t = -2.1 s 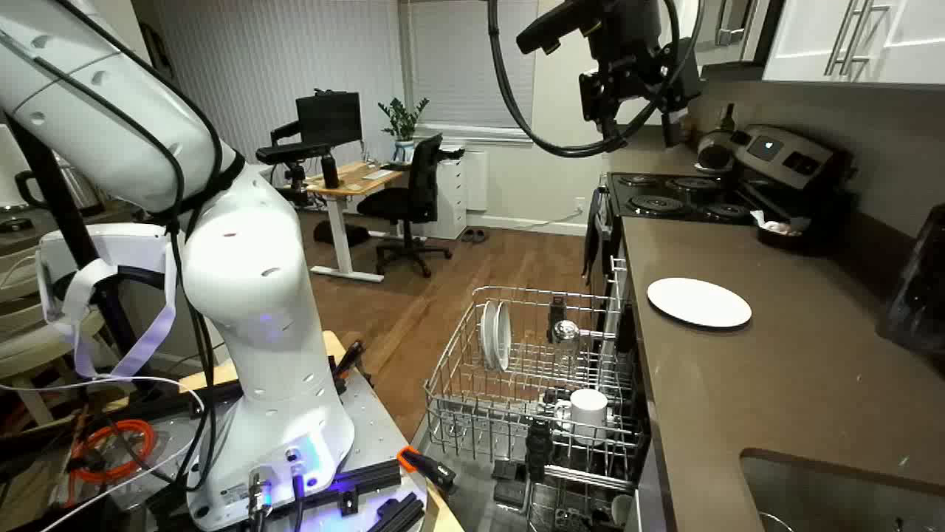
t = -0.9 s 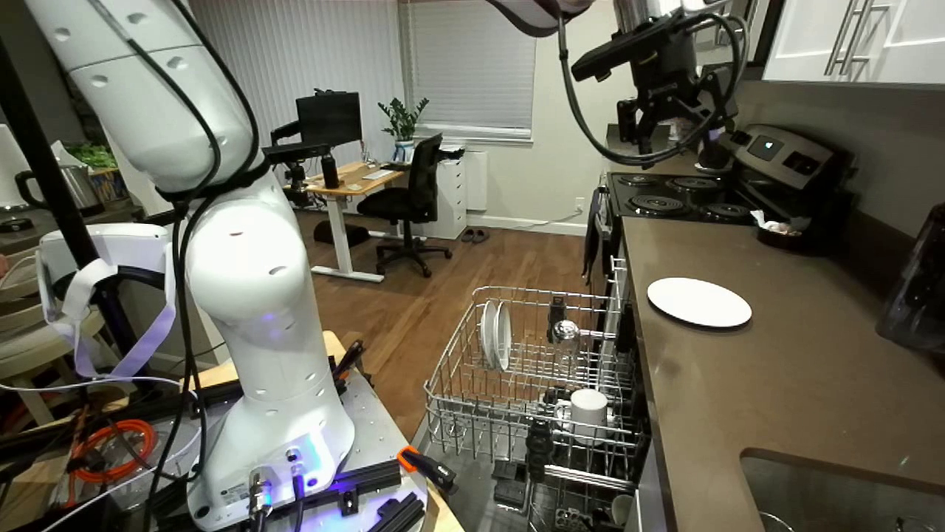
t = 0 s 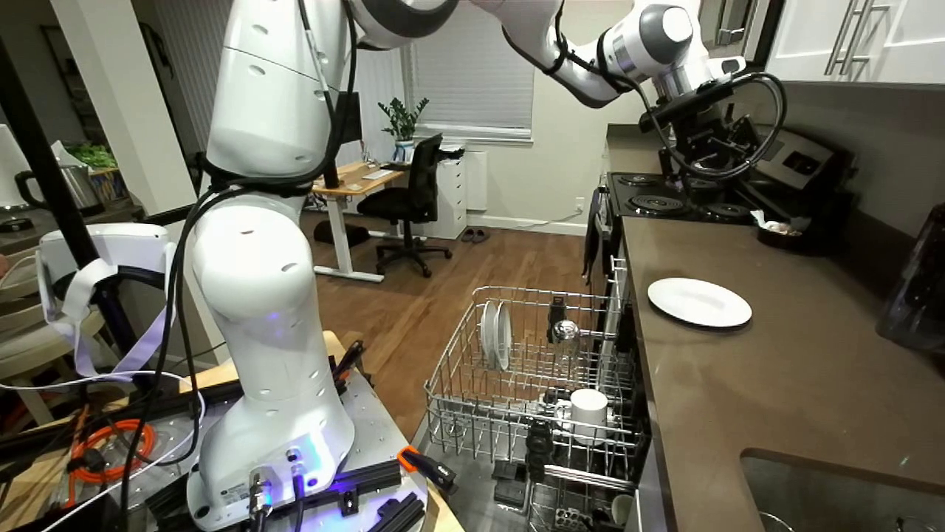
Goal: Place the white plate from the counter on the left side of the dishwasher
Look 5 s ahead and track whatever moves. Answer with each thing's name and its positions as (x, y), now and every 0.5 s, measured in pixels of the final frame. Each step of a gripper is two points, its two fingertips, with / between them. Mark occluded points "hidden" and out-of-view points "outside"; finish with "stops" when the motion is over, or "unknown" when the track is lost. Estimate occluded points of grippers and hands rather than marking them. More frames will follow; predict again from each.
white plate: (698, 303) (698, 303) (698, 303) (698, 303) (694, 300) (688, 298) (677, 294) (670, 293) (669, 293) (674, 295) (678, 297)
gripper: (748, 180)/(694, 197) (735, 207)/(686, 221) (728, 222)/(681, 234) (709, 279)/(666, 286) (711, 286)/(669, 295) (698, 281)/(658, 288) (686, 281)/(647, 288) (676, 281)/(637, 287) (685, 285)/(645, 293) (689, 281)/(648, 290) (674, 263)/(635, 272)

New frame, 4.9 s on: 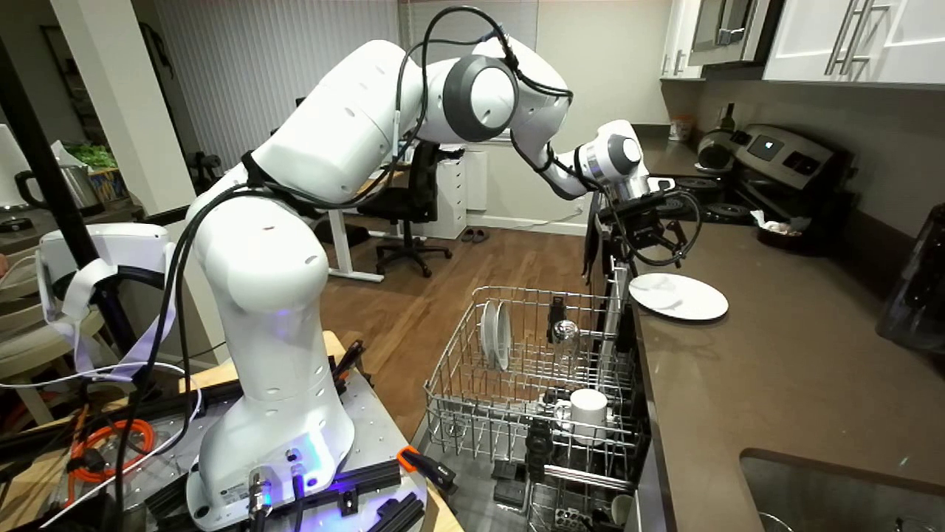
gripper: (679, 269)/(639, 278) (662, 259)/(625, 268) (656, 260)/(621, 269) (634, 260)/(601, 271) (614, 267)/(585, 283) (628, 265)/(607, 291) (630, 261)/(611, 288) (643, 260)/(625, 288) (649, 268)/(632, 293) (650, 268)/(633, 294) (647, 276)/(634, 296)

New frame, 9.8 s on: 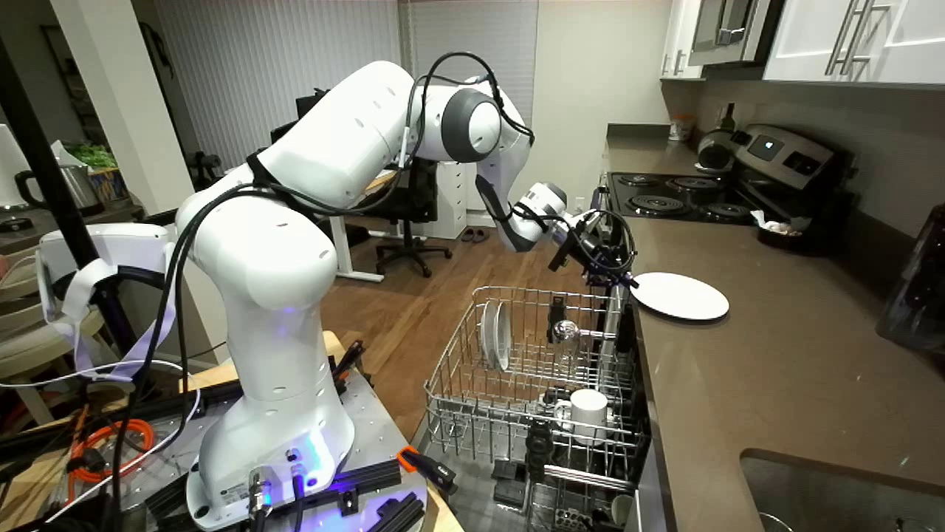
white plate: (679, 297) (675, 294) (665, 287) (655, 281) (652, 281) (648, 281) (638, 281) (614, 279) (596, 281) (587, 286) (583, 289)
gripper: (639, 287)/(637, 289) (636, 285)/(634, 287) (623, 274)/(622, 276) (617, 269)/(616, 271) (614, 263)/(613, 266) (613, 266)/(612, 268) (601, 275)/(600, 277) (578, 267)/(577, 269) (555, 272)/(554, 274) stops

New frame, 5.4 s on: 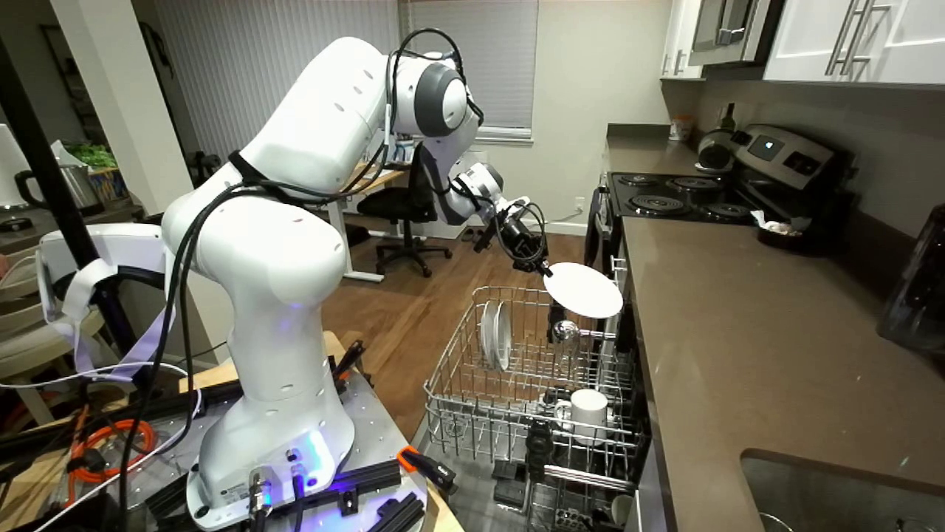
white plate: (582, 290) (569, 298) (549, 296) (530, 294) (530, 294) (530, 294) (529, 295) (527, 299) (521, 303) stops
gripper: (551, 276)/(550, 277) (542, 283)/(541, 284) (517, 289)/(515, 290) (504, 276)/(503, 277) (504, 275)/(503, 276) (504, 275)/(503, 276) (504, 279)/(503, 280) (503, 282)/(502, 283) (498, 286)/(497, 287) (497, 293)/(496, 293) (507, 295)/(505, 295)

